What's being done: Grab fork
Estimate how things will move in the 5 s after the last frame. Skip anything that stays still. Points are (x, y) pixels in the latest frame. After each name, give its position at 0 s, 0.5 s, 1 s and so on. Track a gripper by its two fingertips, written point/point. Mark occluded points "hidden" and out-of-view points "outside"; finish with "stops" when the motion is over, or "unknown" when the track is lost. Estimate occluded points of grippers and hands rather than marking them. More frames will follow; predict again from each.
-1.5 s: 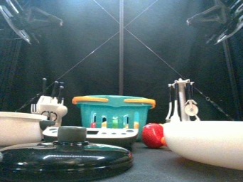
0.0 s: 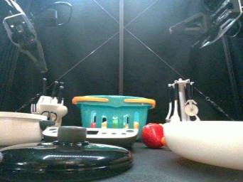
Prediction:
white toy fork: (34, 111) (34, 111) (34, 111) (34, 111) (34, 111) (34, 111) (35, 112) (37, 112) (40, 112) stops
left gripper: (43, 73)/(46, 71) (32, 89)/(36, 87) (26, 96)/(30, 95) (28, 100)/(33, 98) (29, 106)/(35, 103) (32, 108)/(37, 105) (31, 112)/(37, 108) (31, 115)/(37, 111) (35, 116)/(40, 113) stops
right gripper: (170, 31)/(170, 29) (168, 39)/(167, 36) (168, 42)/(167, 39) (168, 45)/(167, 42) (169, 47)/(168, 45) (170, 50)/(169, 47) (172, 53)/(170, 50) (172, 54)/(171, 51) stops

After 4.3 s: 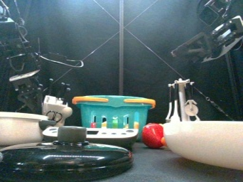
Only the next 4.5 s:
left gripper: (38, 117)/(43, 113) (36, 117)/(41, 114) (36, 116)/(41, 112) (37, 115)/(41, 111) (38, 114)/(42, 111) (39, 114)/(43, 110) (43, 114)/(46, 111) (45, 115)/(48, 113) stops
right gripper: (173, 55)/(171, 52) (173, 56)/(171, 53) (173, 56)/(171, 53) (173, 58)/(171, 55) (173, 59)/(171, 56) stops

